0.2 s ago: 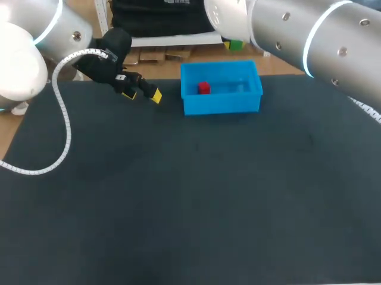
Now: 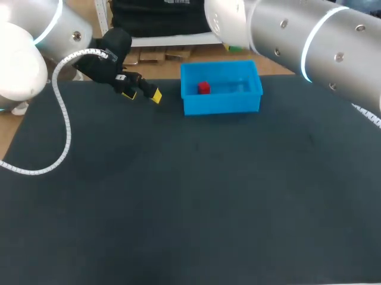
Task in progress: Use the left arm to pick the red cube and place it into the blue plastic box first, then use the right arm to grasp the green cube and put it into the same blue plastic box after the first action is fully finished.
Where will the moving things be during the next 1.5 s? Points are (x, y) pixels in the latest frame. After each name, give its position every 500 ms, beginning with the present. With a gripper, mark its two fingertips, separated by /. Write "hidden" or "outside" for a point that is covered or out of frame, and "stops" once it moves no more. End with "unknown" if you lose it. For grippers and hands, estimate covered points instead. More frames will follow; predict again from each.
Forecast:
right gripper: (227, 48)/(243, 46) (230, 54)/(246, 52) (233, 65)/(249, 63) (236, 75)/(252, 73)

